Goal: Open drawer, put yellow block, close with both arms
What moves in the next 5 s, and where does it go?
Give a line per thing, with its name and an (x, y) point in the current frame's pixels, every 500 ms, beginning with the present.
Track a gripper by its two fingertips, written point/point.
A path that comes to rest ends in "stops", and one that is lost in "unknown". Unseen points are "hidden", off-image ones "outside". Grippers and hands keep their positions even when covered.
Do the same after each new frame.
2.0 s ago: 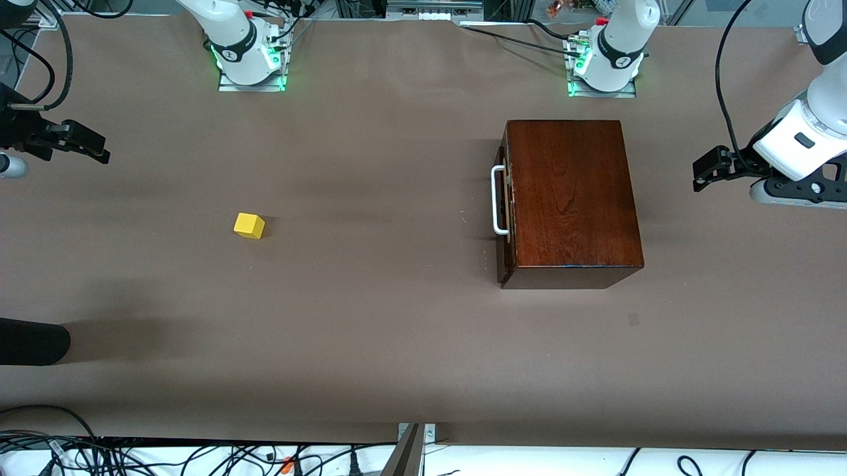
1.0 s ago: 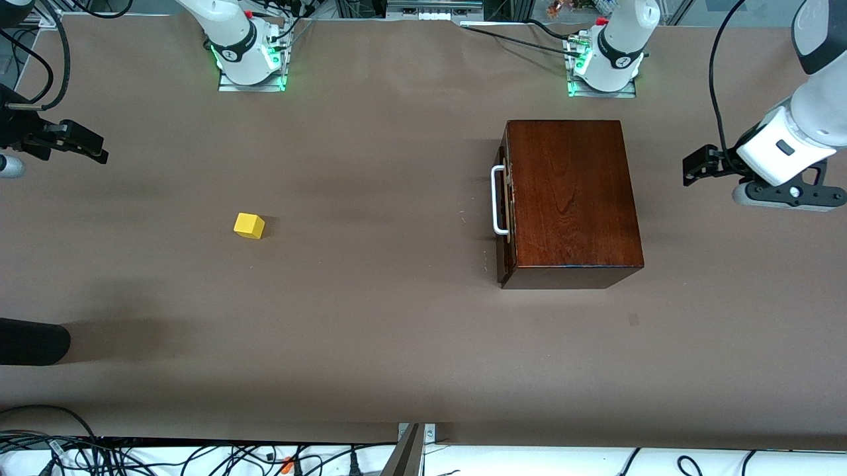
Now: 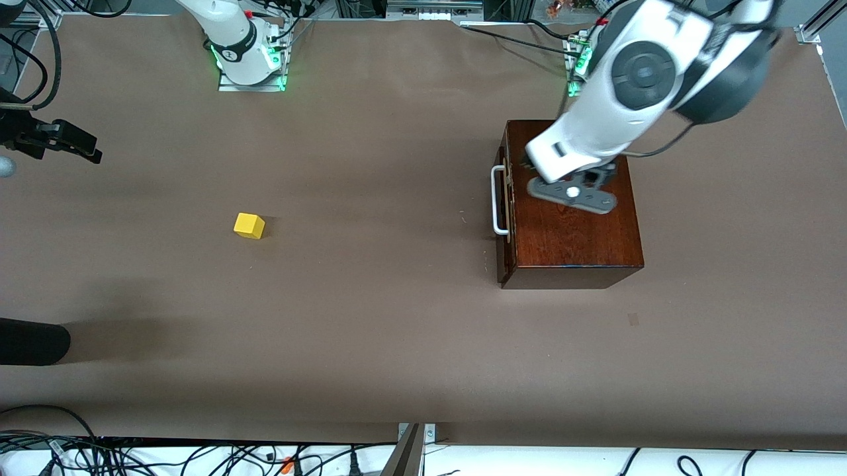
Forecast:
wooden drawer with white handle: (553, 201) (553, 201) (553, 201) (553, 201) (553, 201) (553, 201) (549, 201) (536, 201) (524, 201) (513, 201) (511, 201)
robot's left gripper: (533, 170)/(578, 182) (457, 187)/(498, 193) (452, 195)/(490, 198) (454, 195)/(491, 194) (461, 198)/(499, 197) (463, 201)/(499, 199) (456, 203)/(492, 200) (440, 202)/(476, 200) (429, 202)/(465, 201) (417, 199)/(453, 198) (415, 198)/(452, 197)
robot's right gripper: (45, 154)/(97, 158) (44, 154)/(97, 158) (44, 154)/(97, 158) (42, 153)/(94, 158) (42, 153)/(94, 158) (42, 153)/(94, 158) (42, 153)/(94, 158) (42, 153)/(94, 158) (48, 154)/(101, 157) (96, 157)/(147, 158) (129, 158)/(179, 160)

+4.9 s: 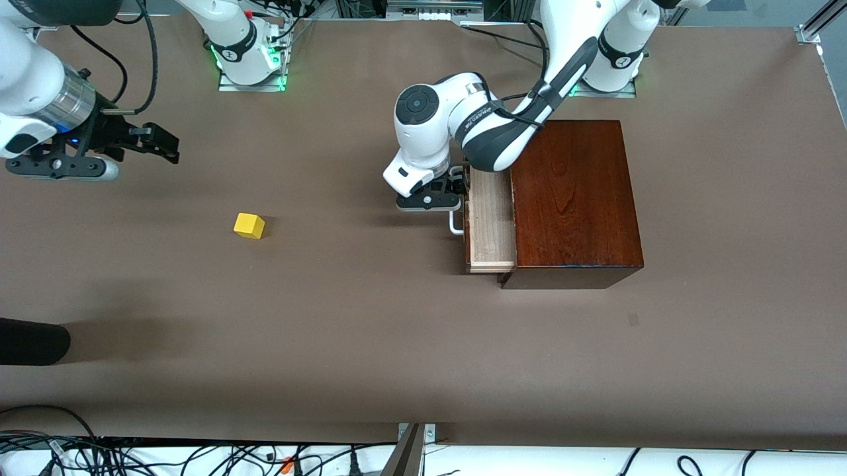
yellow block: (249, 226) (249, 226) (249, 226) (249, 226) (249, 226) (250, 226) (247, 226) (226, 223) (216, 183) (335, 164) (437, 165)
robot's left gripper: (415, 198)/(452, 198) (414, 198)/(451, 197) (429, 183)/(469, 178) (507, 176)/(557, 175) (623, 183)/(677, 186) (672, 182)/(725, 186) (691, 182)/(744, 184) (688, 182)/(740, 184) stops
robot's right gripper: (125, 157)/(175, 159) (139, 166)/(187, 168) (149, 178)/(195, 180) (184, 204)/(223, 207) (214, 228)/(248, 230) (227, 231)/(259, 234) (236, 228)/(257, 230) (219, 228)/(239, 229) (195, 184)/(222, 185) (327, 167)/(354, 169) (426, 170)/(452, 171)

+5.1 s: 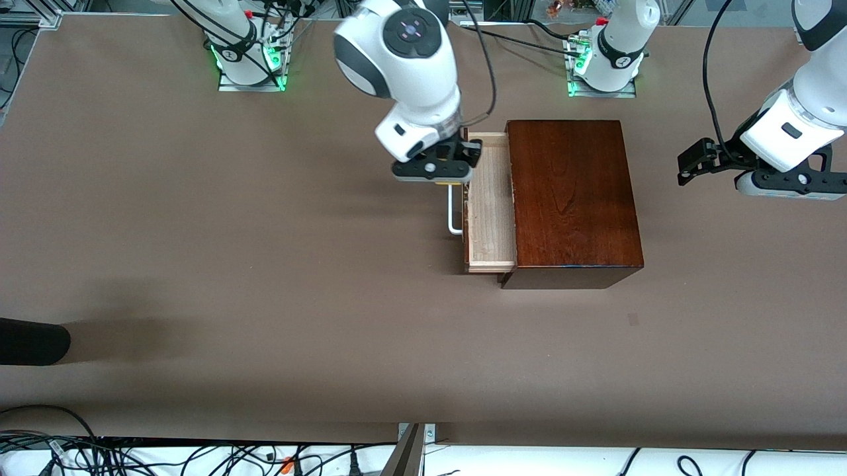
yellow block: (454, 165) (473, 186) (485, 200) (488, 206) stops
robot's left gripper: (681, 180)/(734, 184) (681, 180)/(734, 184) (683, 181)/(736, 184) (683, 181)/(736, 184) (682, 180)/(735, 184) (681, 180)/(734, 184) (676, 174)/(728, 177) (580, 151)/(627, 167) (477, 145)/(507, 177) (425, 151)/(433, 188) (430, 165)/(432, 200)
robot's right gripper: (435, 173)/(461, 174) (455, 200)/(479, 200) (473, 201)/(496, 201) (476, 209)/(499, 208) (478, 210)/(501, 209) (474, 209)/(501, 208) (434, 192)/(479, 195) (307, 165)/(359, 169) (127, 170)/(185, 171) (47, 172)/(104, 172) (48, 171)/(103, 170)

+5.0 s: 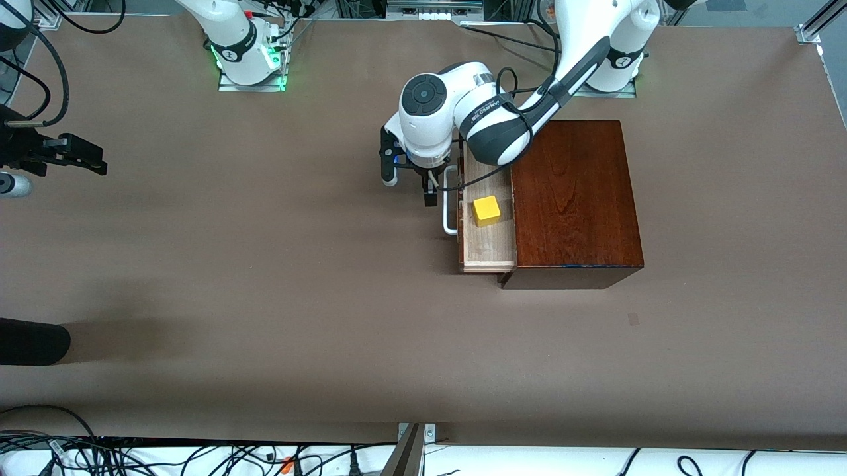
wooden drawer with white handle: (506, 201) (511, 201) (516, 201) (541, 201) (550, 201) stops
robot's left gripper: (430, 166)/(432, 200) (439, 173)/(437, 207) (451, 175)/(448, 209) (475, 180)/(473, 215) (484, 187)/(483, 222) (461, 176)/(469, 214) (518, 172)/(554, 202) (645, 205)/(699, 221) (702, 198)/(759, 199) (691, 177)/(744, 176) (692, 171)/(744, 169)

